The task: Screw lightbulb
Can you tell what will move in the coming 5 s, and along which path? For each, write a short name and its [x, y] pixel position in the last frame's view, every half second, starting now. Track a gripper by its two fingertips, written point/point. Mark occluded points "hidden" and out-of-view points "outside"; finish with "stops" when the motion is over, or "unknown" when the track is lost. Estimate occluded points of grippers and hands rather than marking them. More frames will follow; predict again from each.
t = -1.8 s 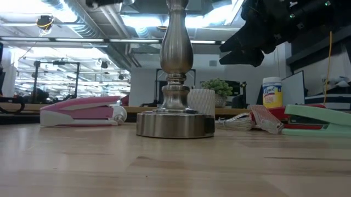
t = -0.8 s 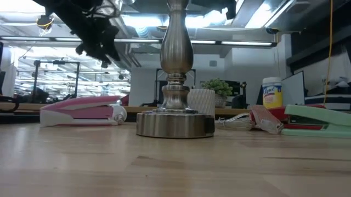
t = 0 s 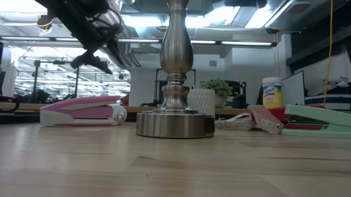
white light bulb: [117, 115] [117, 115] [117, 115] [132, 115] [135, 115] [136, 115] [136, 115] [138, 114] [141, 109] [140, 79] [132, 22]
robot's left gripper: [113, 77]/[123, 69] [109, 107]/[122, 102] [112, 115]/[125, 110] [115, 116]/[128, 111] [125, 113]/[137, 107] [124, 118]/[136, 113] [128, 127]/[140, 122] [130, 125]/[137, 122] [136, 120]/[142, 117] [139, 87]/[144, 83] [135, 29]/[137, 23]
robot's right gripper: outside/[226, 6] [230, 10]/[233, 17] [231, 11]/[233, 18] [232, 13]/[234, 19] [232, 13]/[234, 19] [232, 13]/[234, 18] [232, 14]/[234, 19] [232, 13]/[234, 19] [232, 13]/[234, 19] [232, 13]/[234, 19] [235, 5]/[231, 15]

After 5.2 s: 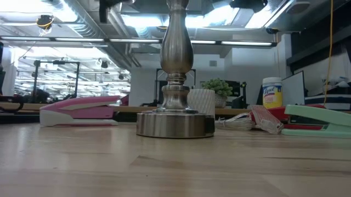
robot's right gripper: outside/[231, 6] outside outside outside outside outside outside outside outside outside outside

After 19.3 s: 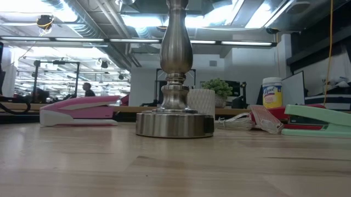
white light bulb: hidden hidden hidden hidden hidden [314, 44] [296, 77] [273, 118] [257, 126] [241, 127] [273, 127]

